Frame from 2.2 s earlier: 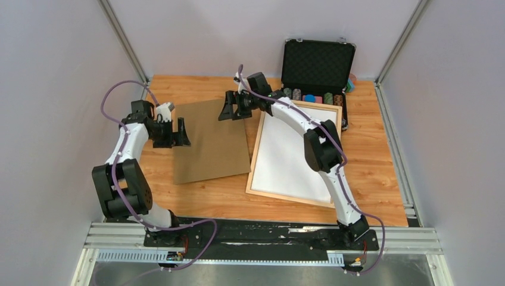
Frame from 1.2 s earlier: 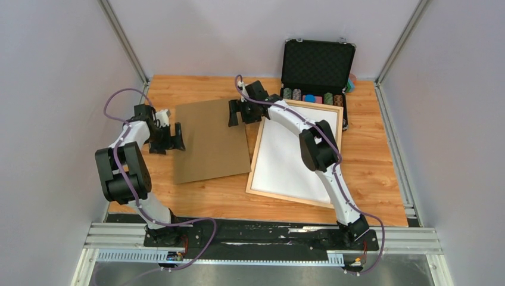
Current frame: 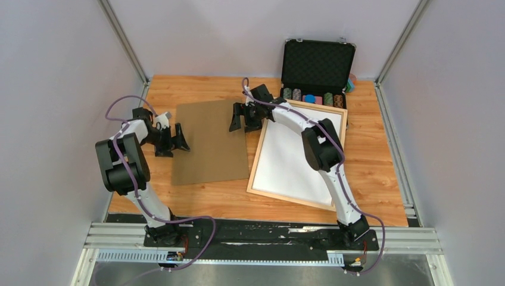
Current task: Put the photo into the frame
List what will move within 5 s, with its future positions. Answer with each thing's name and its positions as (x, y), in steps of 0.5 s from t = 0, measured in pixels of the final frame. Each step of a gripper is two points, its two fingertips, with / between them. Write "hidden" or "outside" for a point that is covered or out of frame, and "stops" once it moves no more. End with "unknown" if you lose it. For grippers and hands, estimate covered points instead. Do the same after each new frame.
brown backing board: (210, 141) (211, 141) (206, 136) (200, 135) (192, 133) (185, 129) (186, 126) (192, 129) (202, 131) (208, 133) (212, 134)
robot's left gripper: (175, 155)/(191, 150) (177, 154)/(191, 148) (177, 132)/(190, 130) (185, 126)/(197, 124) (184, 124)/(184, 124) (173, 114)/(173, 114) (185, 117)/(185, 117) (190, 119)/(190, 119) (199, 117)/(206, 117) (203, 124)/(219, 126) (204, 123)/(221, 127)
robot's right gripper: (230, 131)/(245, 132) (230, 129)/(245, 131) (231, 128)/(245, 130) (219, 141)/(229, 143) (218, 141)/(228, 145) (217, 126)/(228, 130) (217, 122)/(226, 127) (218, 119)/(226, 125) (216, 110)/(223, 116) (216, 111)/(224, 118) (219, 115)/(226, 122)

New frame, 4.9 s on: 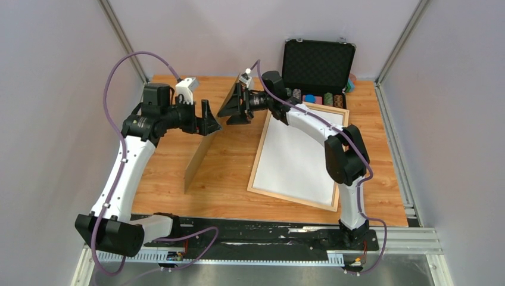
brown backing board: (211, 134) (215, 136) (213, 141) (211, 145) (217, 140) (227, 127) (230, 121) (239, 117) (258, 116) (284, 122) (299, 131)
robot's left gripper: (204, 123)/(221, 127) (202, 121)/(220, 125) (192, 121)/(211, 123) (170, 133)/(189, 131) (170, 137)/(186, 135) (180, 130)/(192, 129) (198, 120)/(202, 120) (208, 120)/(208, 120) (223, 116)/(223, 116) (255, 118)/(255, 118) (267, 122)/(267, 122)
robot's right gripper: (218, 115)/(226, 123) (219, 113)/(226, 120) (220, 117)/(229, 123) (229, 131)/(230, 132) (240, 125)/(241, 125) (252, 111)/(253, 112) (258, 108)/(258, 108) (269, 107)/(269, 107) (284, 105)/(288, 107) (314, 109)/(322, 114) (332, 120)/(341, 127)

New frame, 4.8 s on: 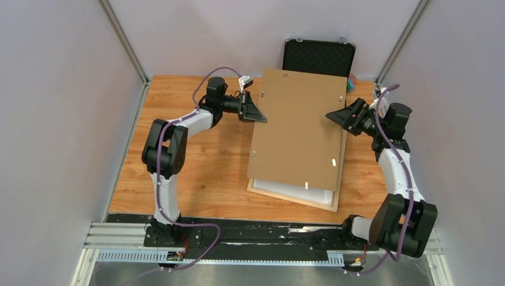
brown backing board: (299, 129) (298, 134) (297, 139) (296, 143) (296, 144) (298, 143) (298, 142) (299, 145) stops
robot's left gripper: (266, 120)/(266, 120) (271, 125)/(271, 125) (273, 129)/(273, 129) (270, 135)/(270, 135) (271, 134)/(271, 134) (272, 132)/(272, 132) (272, 132)/(272, 132) (274, 135)/(274, 135) stops
robot's right gripper: (327, 114)/(335, 121) (338, 125)/(348, 132) (342, 133)/(353, 142) (340, 134)/(351, 143) (335, 129)/(345, 136) (335, 123)/(344, 130) stops

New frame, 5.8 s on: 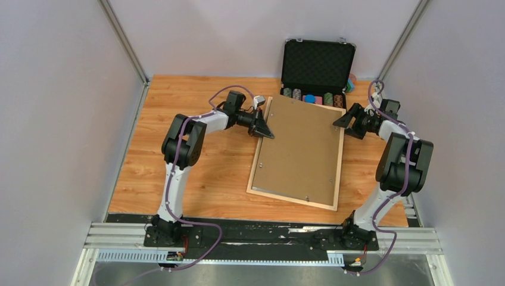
brown backing board: (299, 149) (299, 149) (298, 151) (296, 151) (293, 149) (290, 149) (288, 149) stops
wooden picture frame: (299, 152) (299, 152) (299, 152) (296, 151) (293, 150) (290, 149) (288, 149) stops
robot's left gripper: (274, 138)/(274, 138) (274, 138)/(274, 138) (274, 139)/(274, 139) (271, 143)/(277, 138) (266, 142)/(277, 138) (258, 141)/(272, 139) (255, 140)/(271, 139) (249, 138)/(266, 139) (244, 134)/(261, 136) (239, 133)/(255, 139) (244, 139)/(254, 143)
robot's right gripper: (334, 123)/(343, 131) (333, 123)/(343, 131) (333, 123)/(343, 131) (333, 123)/(342, 131) (333, 123)/(342, 131) (332, 124)/(341, 132) (332, 124)/(341, 132) (332, 124)/(341, 132) (332, 124)/(340, 132) (325, 124)/(334, 131) (321, 130)/(329, 134)

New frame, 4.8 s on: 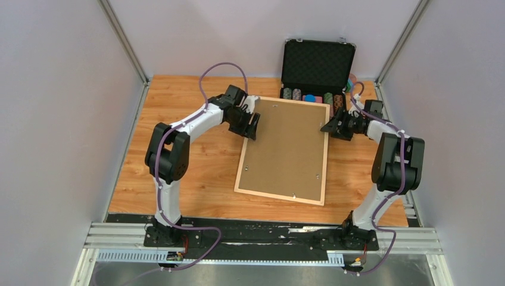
robot's left gripper: (244, 135)/(255, 139) (243, 145)/(250, 147) (244, 148)/(248, 149) stops
robot's right gripper: (322, 129)/(331, 134) (321, 130)/(328, 134) (322, 125)/(327, 127) (316, 123)/(325, 126) (314, 121)/(324, 122) (315, 122)/(323, 122) (316, 122)/(324, 121) (319, 122)/(324, 121) (320, 120)/(325, 119) (320, 122)/(332, 120) (318, 155)/(331, 151)

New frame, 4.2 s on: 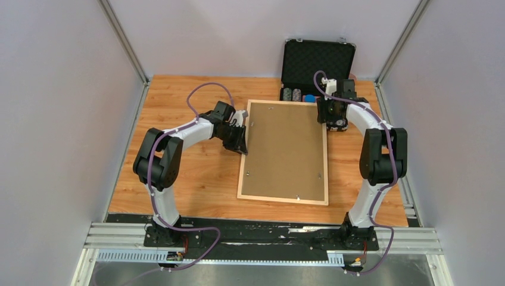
robot's right gripper: (318, 120)/(327, 118) (321, 129)/(334, 126) (316, 165)/(330, 161) (314, 174)/(327, 169) (315, 177)/(327, 172) (318, 176)/(326, 173) (320, 176)/(327, 172) (319, 176)/(329, 171) (319, 155)/(331, 150) (299, 179)/(308, 168) (294, 198)/(299, 185)

